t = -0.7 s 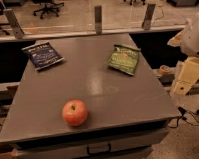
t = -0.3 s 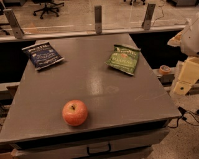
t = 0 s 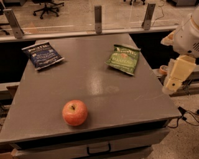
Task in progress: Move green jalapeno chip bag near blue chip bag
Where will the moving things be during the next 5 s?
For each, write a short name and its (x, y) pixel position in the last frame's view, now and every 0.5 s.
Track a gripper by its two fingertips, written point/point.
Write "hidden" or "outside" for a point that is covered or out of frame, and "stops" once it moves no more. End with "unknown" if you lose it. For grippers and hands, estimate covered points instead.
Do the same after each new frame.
green jalapeno chip bag: (124, 59) (124, 59) (124, 59) (124, 59) (123, 60) (124, 58) (125, 54) (122, 50) (109, 49) (82, 49) (70, 52)
robot gripper: (166, 92)/(161, 42) (141, 82)/(141, 41) (127, 75)/(130, 44) (117, 70)/(124, 47) (113, 65)/(120, 52) (116, 60)/(119, 55) (118, 53)/(120, 51) (115, 49)/(116, 47) (102, 49)/(104, 47) (76, 49)/(77, 47) (63, 52)/(64, 50)

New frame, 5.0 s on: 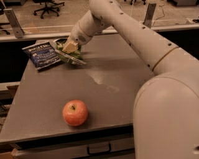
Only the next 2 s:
robot gripper: (63, 52)/(64, 50) (63, 55)/(65, 47) (64, 57)/(66, 44) (71, 51)/(75, 29) (78, 45)/(84, 13)

